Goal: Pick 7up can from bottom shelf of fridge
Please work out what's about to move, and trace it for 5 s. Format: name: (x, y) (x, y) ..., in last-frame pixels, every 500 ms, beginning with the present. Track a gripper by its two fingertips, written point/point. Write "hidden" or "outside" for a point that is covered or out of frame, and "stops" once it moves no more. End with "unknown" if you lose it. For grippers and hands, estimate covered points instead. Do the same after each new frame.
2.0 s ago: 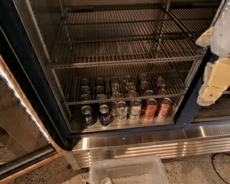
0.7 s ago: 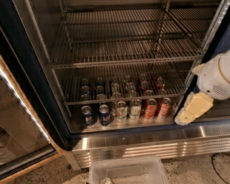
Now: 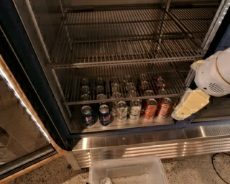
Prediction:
robot gripper: (173, 116)/(191, 66) (164, 119)/(184, 73) (152, 120)/(176, 81) (145, 121)/(170, 85) (142, 121)/(169, 86) (135, 121)/(165, 94) (129, 120)/(161, 100) (128, 121)/(160, 102) (125, 124)/(157, 107) (123, 127)/(154, 113) (122, 130)/(152, 117)

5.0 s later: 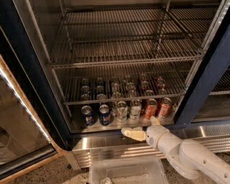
robot gripper: (122, 130)/(152, 117) (123, 126)/(146, 116) (124, 121)/(140, 116) (126, 121)/(138, 117) (130, 121)/(132, 120) (129, 121)/(132, 120) (127, 121)/(135, 119) (129, 119)/(132, 118) (128, 118)/(133, 117) (128, 117)/(134, 116) (128, 117)/(135, 115)

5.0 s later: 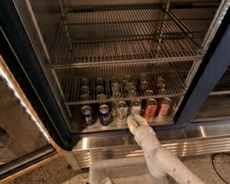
robot gripper: (128, 117)/(135, 115) (129, 116)/(136, 114) (130, 115)/(137, 114) (130, 115)/(137, 114) (130, 115)/(138, 114) (130, 115)/(140, 113) (130, 115)/(141, 112) (129, 114)/(141, 112) (128, 113)/(142, 111) (128, 112)/(142, 110) (128, 110)/(143, 108)

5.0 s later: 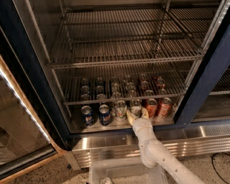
white 7up can: (135, 109) (135, 109) (135, 109) (135, 109) (135, 109) (139, 109) (141, 110) (141, 111) (142, 112) (144, 113) (148, 114)
robot gripper: (128, 110)/(143, 108) (127, 110)/(144, 108) (127, 110)/(144, 107) (128, 109)/(143, 107) (128, 109)/(143, 107) (132, 109)/(147, 107) (133, 109)/(149, 107) (133, 111)/(149, 108) (133, 113)/(149, 110) (136, 114)/(151, 111) (140, 116)/(155, 111)

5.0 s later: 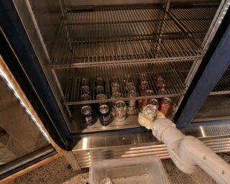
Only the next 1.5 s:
white 7up can: (148, 114) (150, 115) (154, 116) (156, 116)
robot gripper: (140, 116)/(155, 111) (142, 118)/(158, 112) (144, 119)/(161, 113) (146, 120)/(163, 114)

